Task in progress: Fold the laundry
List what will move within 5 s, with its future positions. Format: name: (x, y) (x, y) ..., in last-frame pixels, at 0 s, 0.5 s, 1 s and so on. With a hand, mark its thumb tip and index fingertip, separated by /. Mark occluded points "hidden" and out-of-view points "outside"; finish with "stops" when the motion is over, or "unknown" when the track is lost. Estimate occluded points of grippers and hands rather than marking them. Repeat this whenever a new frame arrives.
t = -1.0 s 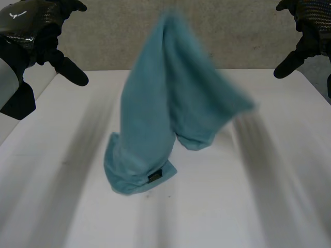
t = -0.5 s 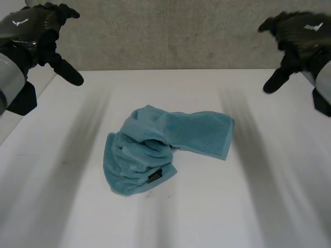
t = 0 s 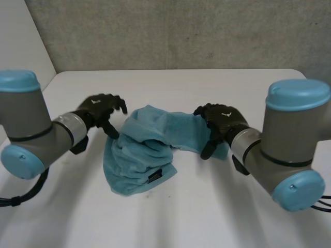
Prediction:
teal towel: (158, 145) (152, 145) (145, 128) (131, 68) (123, 107) (127, 123) (146, 148) (157, 121) (155, 55) (150, 141) (158, 152)
left robot hand: (116, 136)/(125, 112) (123, 130)/(130, 111) (120, 104)/(125, 89) (87, 30)/(91, 15) (94, 79)/(101, 58) (91, 87)/(101, 65) (100, 125)/(107, 106) (100, 127)/(105, 111) (88, 94)/(93, 76) (115, 189)/(121, 173) (112, 146)/(127, 101)
right robot hand: (204, 157)/(195, 113) (187, 141)/(183, 112) (182, 111)/(180, 95) (210, 52)/(204, 38) (201, 108)/(194, 67) (192, 98)/(187, 79) (215, 121)/(208, 110) (236, 111)/(228, 97) (242, 65)/(234, 47) (265, 135)/(260, 121) (264, 141)/(259, 128)

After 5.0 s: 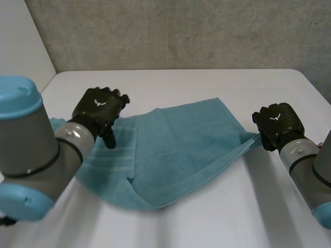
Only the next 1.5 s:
left robot hand: (112, 146)/(127, 101) (119, 149)/(140, 121) (121, 151)/(142, 128) (121, 153)/(141, 132)
right robot hand: (264, 141)/(259, 128) (262, 144)/(256, 132) (261, 146)/(255, 134) (260, 147)/(255, 135)

